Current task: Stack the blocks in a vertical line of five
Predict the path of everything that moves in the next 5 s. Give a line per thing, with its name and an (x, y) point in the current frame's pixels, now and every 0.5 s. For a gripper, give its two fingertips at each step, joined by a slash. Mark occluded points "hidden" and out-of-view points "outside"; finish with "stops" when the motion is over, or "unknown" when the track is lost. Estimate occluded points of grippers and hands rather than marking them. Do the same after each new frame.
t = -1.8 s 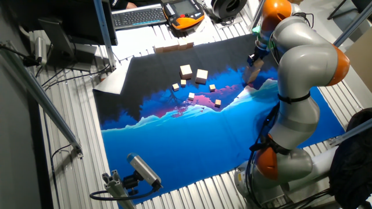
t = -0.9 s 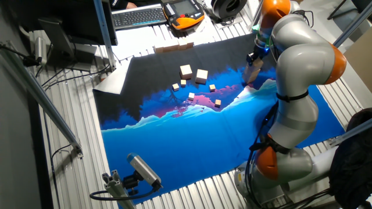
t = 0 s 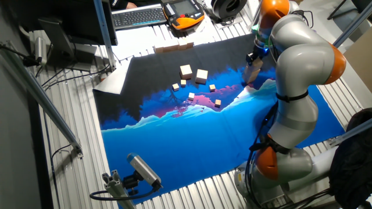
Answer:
gripper: (249, 64)/(257, 61) (248, 64)/(258, 60) (248, 62)/(259, 58) (247, 58)/(258, 54) (239, 54)/(246, 52) (233, 56)/(234, 56) (233, 56)/(233, 56) (233, 56)/(233, 56) (230, 55)/(232, 55) (217, 56)/(225, 55) (206, 63)/(218, 63)

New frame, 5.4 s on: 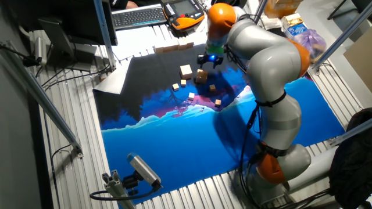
large wooden cube: (202, 77) (202, 77) (202, 77) (202, 77) (202, 77) (202, 77) (208, 74) (215, 70) (224, 63) (229, 59) (230, 59)
gripper: (201, 67)/(212, 67) (197, 67)/(208, 69) (197, 68)/(208, 70) (196, 70)/(210, 72) (195, 72)/(209, 74) (197, 74)/(207, 74) (199, 72)/(209, 72) (209, 68)/(219, 67) (219, 61)/(229, 60) (223, 57)/(232, 55) (223, 57)/(233, 55)

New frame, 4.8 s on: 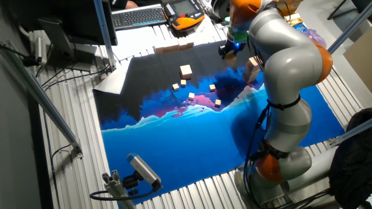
large wooden cube: (230, 59) (230, 59) (238, 54) (247, 51) (255, 51) (258, 53) (259, 55) (258, 55) stops
gripper: (223, 57)/(232, 55) (223, 57)/(233, 55) (230, 54)/(240, 51) (242, 48)/(251, 45) (248, 50)/(257, 46) (251, 51)/(260, 47) (251, 54)/(260, 50) (251, 54)/(260, 50) stops

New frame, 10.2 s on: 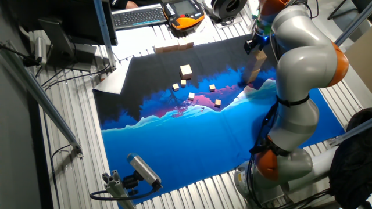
gripper: (247, 53)/(258, 50) (251, 53)/(256, 51) (253, 52)/(253, 52) (253, 52)/(253, 52) (252, 52)/(255, 51) (250, 52)/(259, 49) (249, 52)/(260, 49) (249, 52)/(260, 49) (249, 52)/(260, 49) (255, 53)/(266, 50) (248, 57)/(257, 56)

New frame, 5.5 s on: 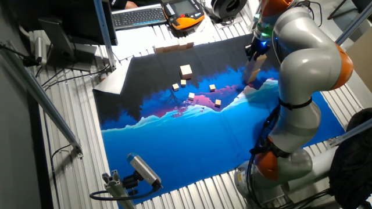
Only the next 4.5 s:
gripper: (248, 60)/(253, 59) (245, 66)/(245, 66) (243, 70)/(243, 70) (243, 70)/(243, 70) (241, 69)/(241, 69) (226, 68)/(231, 69) (216, 73)/(219, 74) (215, 74)/(215, 74) (215, 74)/(215, 74) (207, 74)/(210, 74)

